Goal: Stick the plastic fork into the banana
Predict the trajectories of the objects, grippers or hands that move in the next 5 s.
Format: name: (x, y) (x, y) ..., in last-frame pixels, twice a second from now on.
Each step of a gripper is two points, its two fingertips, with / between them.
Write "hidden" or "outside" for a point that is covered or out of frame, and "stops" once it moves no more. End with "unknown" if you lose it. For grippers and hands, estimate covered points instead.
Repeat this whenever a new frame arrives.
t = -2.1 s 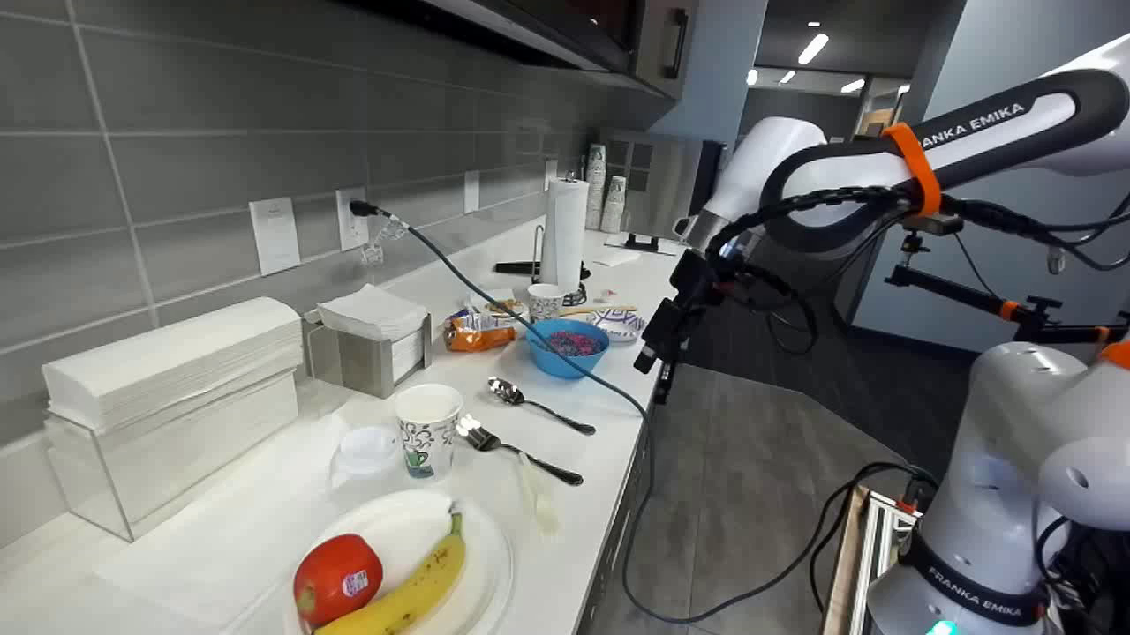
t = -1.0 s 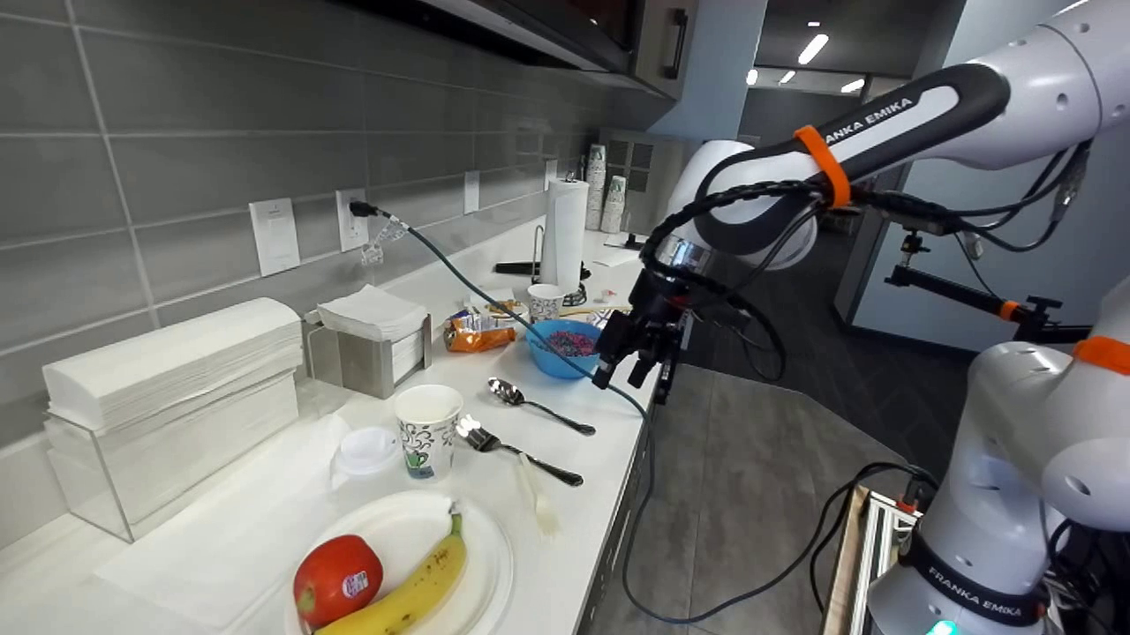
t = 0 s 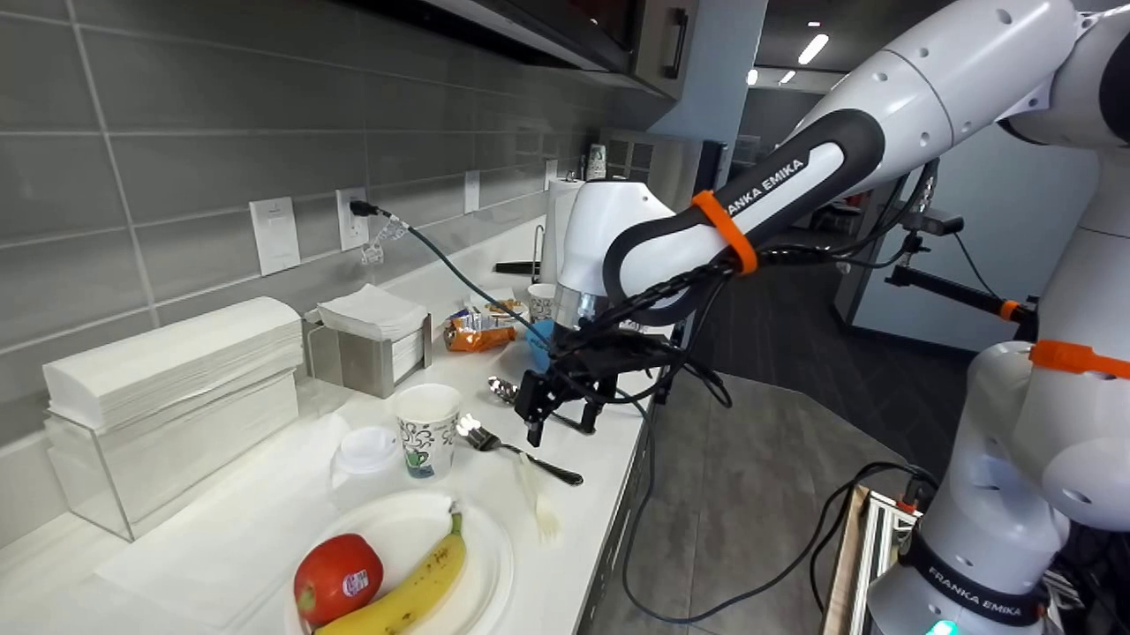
gripper: (584, 429)/(536, 443) (580, 434)/(531, 449) (573, 452)/(520, 466) (576, 472)/(519, 485) (581, 475)/(525, 489) (578, 470)/(534, 484) (565, 475)/(523, 488) (555, 483)/(513, 496) (543, 497)/(504, 507) (529, 503)/(520, 506) (547, 478)/(537, 481)

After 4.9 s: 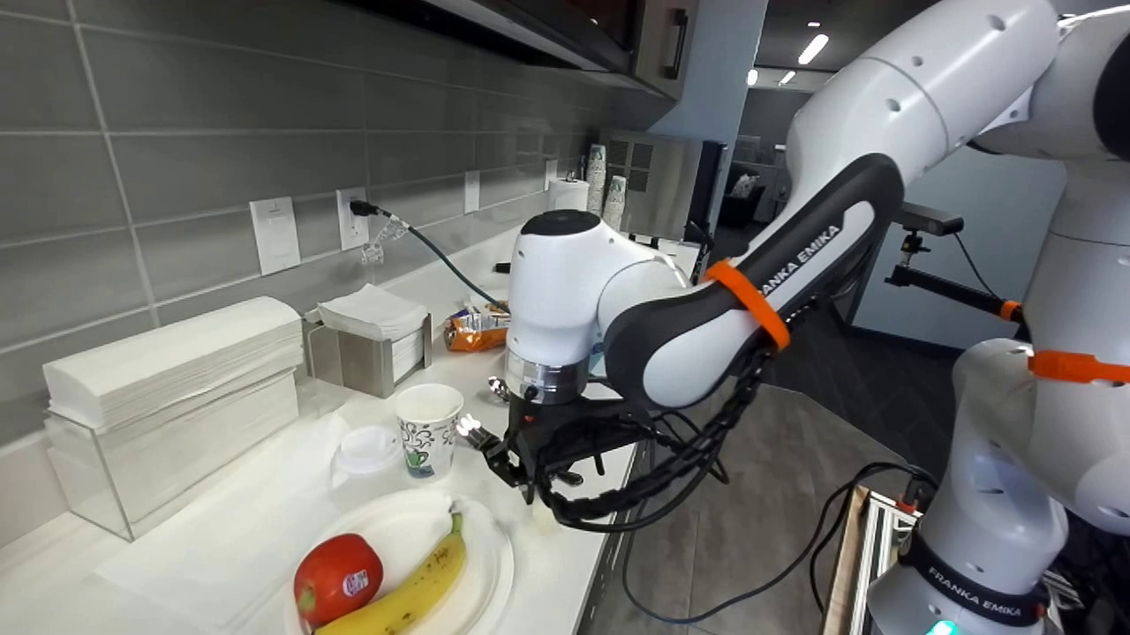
white plastic fork: (533, 492) (538, 434) (531, 427) (488, 417) (411, 433) (384, 462) (395, 462) (416, 469) (418, 473) (404, 484) (393, 496)
gripper: (538, 492)/(528, 496) (551, 431)/(542, 437) (538, 426)/(529, 433) (509, 410)/(500, 418) (413, 429)/(404, 439) (393, 465)/(384, 476) (398, 467)/(390, 478) (428, 457)/(419, 468) (406, 453)/(398, 465) (400, 482)/(392, 495) (395, 494)/(387, 507)

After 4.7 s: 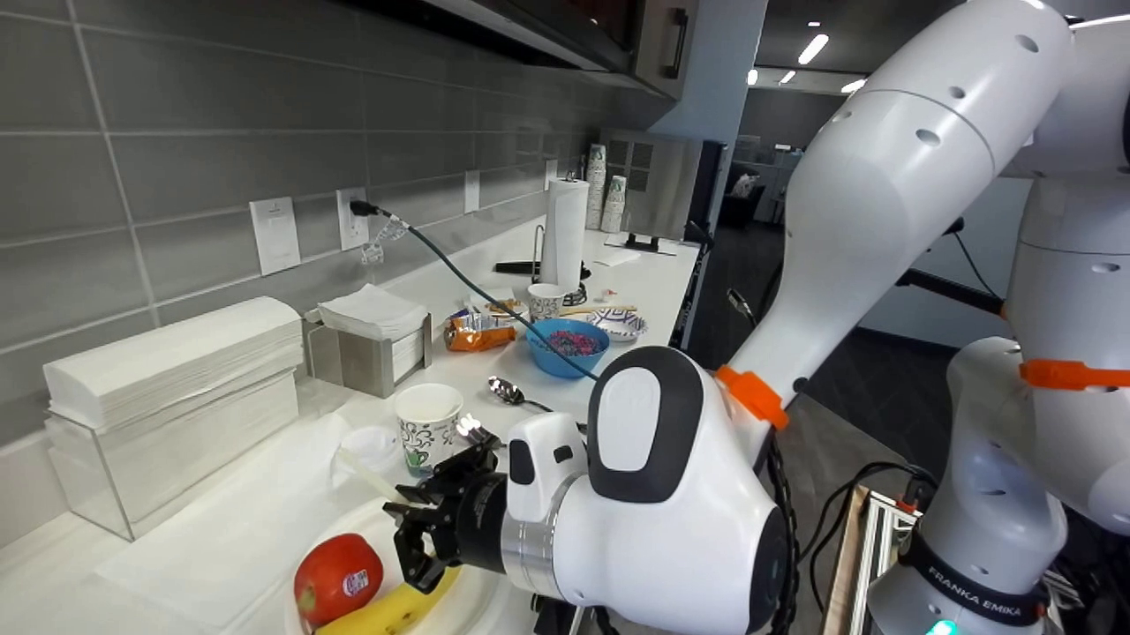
white plastic fork: (392, 492) (394, 499) (395, 505) (399, 517) (400, 527) (401, 532) (408, 535) (417, 538) (418, 538) (409, 539) (401, 544)
red apple with sticker: (337, 579) (337, 579) (337, 579) (337, 579) (337, 579) (340, 578) (348, 575) (357, 572) stops
gripper: (396, 494)/(388, 507) (394, 494)/(386, 507) (394, 496)/(386, 510) (394, 509)/(386, 522) (390, 512)/(381, 525) (392, 520)/(382, 533) (401, 523)/(391, 536) (411, 524)/(401, 536) (414, 526)/(404, 538) (410, 531)/(400, 543) (405, 542)/(396, 554)

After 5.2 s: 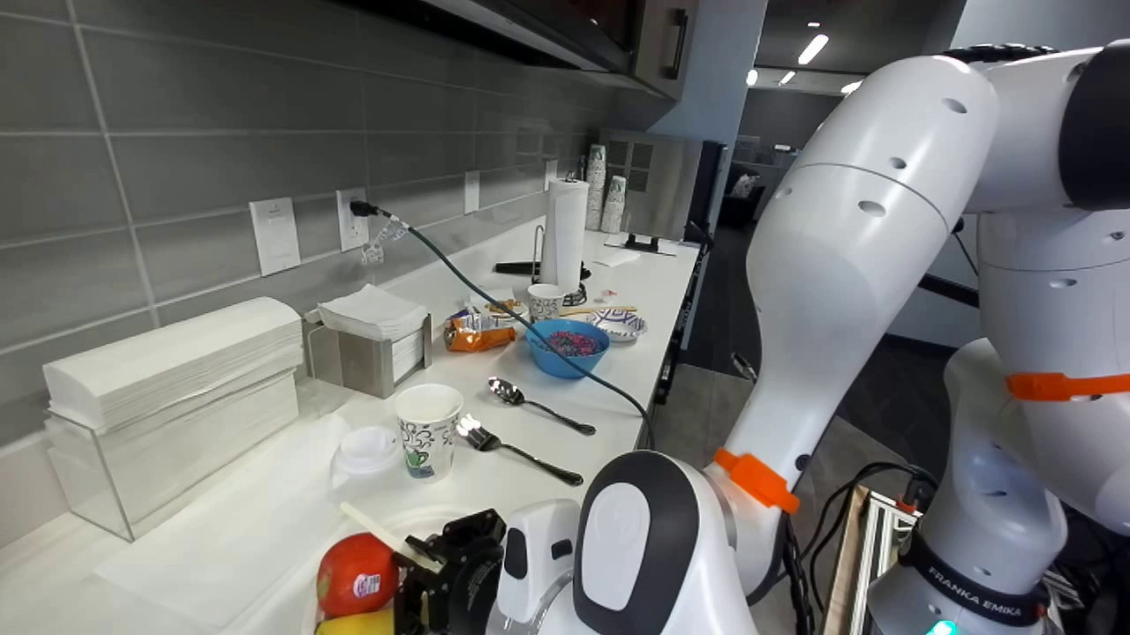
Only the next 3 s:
yellow banana: (410, 609) (414, 613) (418, 618) (421, 622) (425, 621) (429, 620) (433, 618)
gripper: (406, 545)/(396, 557) (409, 546)/(399, 558) (414, 547)/(404, 559) (450, 549)/(414, 590) (471, 521)/(410, 588) (461, 496)/(393, 557) (528, 477)/(479, 534)

